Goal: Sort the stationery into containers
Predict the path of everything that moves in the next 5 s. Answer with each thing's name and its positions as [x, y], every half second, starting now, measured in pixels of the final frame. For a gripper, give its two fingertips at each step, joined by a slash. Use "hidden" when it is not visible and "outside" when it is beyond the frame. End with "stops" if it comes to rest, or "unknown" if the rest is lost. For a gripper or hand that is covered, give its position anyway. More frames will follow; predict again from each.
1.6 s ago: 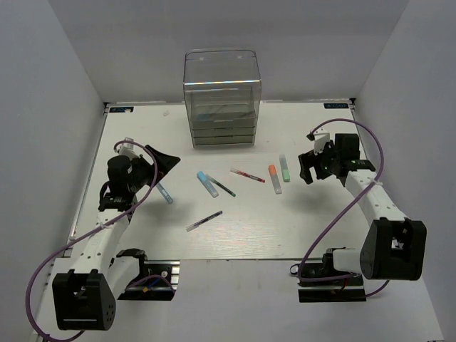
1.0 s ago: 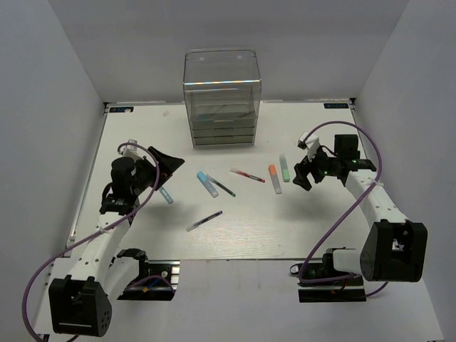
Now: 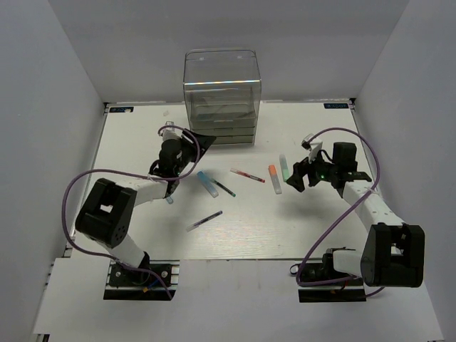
robot's left gripper: [209, 144]/[214, 137] [215, 124]/[219, 118] [219, 123]/[221, 120] [218, 120]/[220, 117] [218, 120]/[218, 119] [218, 121]/[218, 120] [219, 120]/[220, 119] [220, 115]/[221, 114] stops
robot's right gripper: [287, 180]/[301, 169] [288, 177]/[297, 170] [289, 176]/[297, 169] [289, 178]/[296, 171] [289, 178]/[296, 171] [288, 180]/[295, 173] [288, 181]/[295, 173] [288, 183]/[299, 174] [291, 178]/[301, 170] [283, 164]/[294, 158] [280, 165]/[290, 161]

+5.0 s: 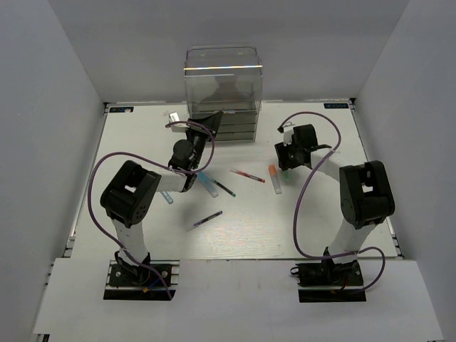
green highlighter: [284, 168] [285, 168] [282, 165] [272, 156] [258, 141] [246, 130] [239, 119] [236, 113] [236, 110] stops
robot's right gripper: [280, 165]/[290, 161] [281, 168]/[289, 165] [278, 169]/[283, 167] [269, 158]/[272, 153] [255, 142]/[257, 137] [242, 132]/[244, 126] [237, 120]/[238, 115] [235, 114]/[236, 110] [233, 112]/[234, 108] [234, 108]/[235, 104] [235, 109]/[237, 104]

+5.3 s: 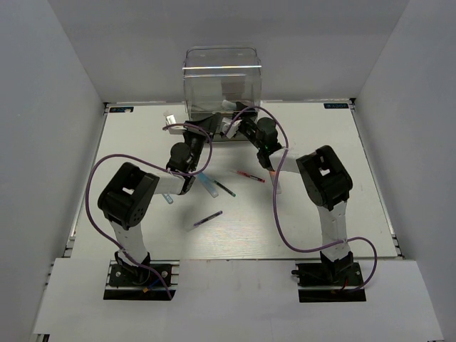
robot's left gripper: [218, 113]/[218, 113] [218, 111]/[218, 111] [218, 112]/[218, 112] [218, 113]/[218, 113] [217, 114]/[217, 114] [211, 127]/[215, 121] [208, 144]/[216, 135] [212, 143]/[221, 133] stops
robot's right gripper: [234, 110]/[238, 102] [234, 112]/[238, 103] [237, 128]/[240, 121] [252, 144]/[258, 135] [264, 176]/[272, 168] [265, 178]/[275, 171] [268, 175]/[279, 169] [270, 177]/[280, 172] [269, 172]/[277, 170] stops

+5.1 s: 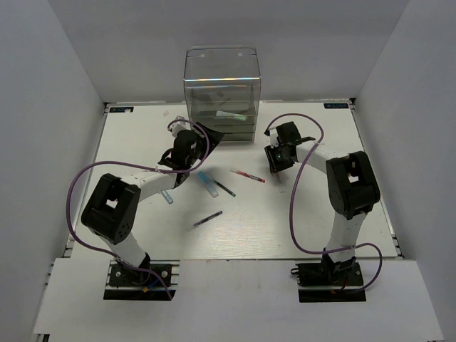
robot's left gripper: [212, 145]/[222, 134] [212, 145]/[221, 133] [214, 139]/[222, 128] [217, 134]/[220, 127] [220, 121]/[221, 116] [220, 122]/[222, 117] [220, 121]/[221, 117] [219, 118]/[220, 115] stops
robot's right gripper: [272, 172]/[278, 169] [272, 172]/[277, 170] [268, 171]/[272, 168] [266, 166]/[269, 162] stops

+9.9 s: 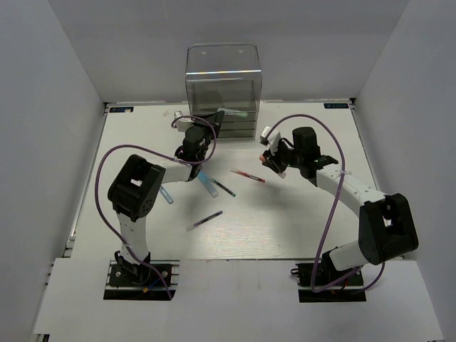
green highlighter: [232, 113] [234, 109] [234, 109] [234, 109] [236, 108] [239, 105] [237, 97] [238, 95] [239, 100] stops
orange highlighter: [272, 167] [264, 153] [256, 143] [249, 135] [242, 128] [238, 116] [236, 106] [235, 102] [236, 106] stops
robot's left gripper: [221, 113]/[222, 111] [222, 107]/[222, 106] [222, 106]/[222, 105] [222, 105]/[222, 104] [221, 104]/[221, 103] [221, 102]/[221, 101] [220, 103]/[220, 102] [217, 101]/[217, 100] [216, 99]/[216, 98] [206, 116]/[206, 115] [202, 124]/[202, 123]
robot's right gripper: [262, 162]/[265, 157] [254, 151]/[256, 146] [246, 135]/[248, 129] [238, 136]/[239, 131] [233, 125]/[233, 120] [229, 115]/[229, 111] [225, 101]/[226, 97] [227, 98]/[228, 94] [229, 103]/[230, 99] stops

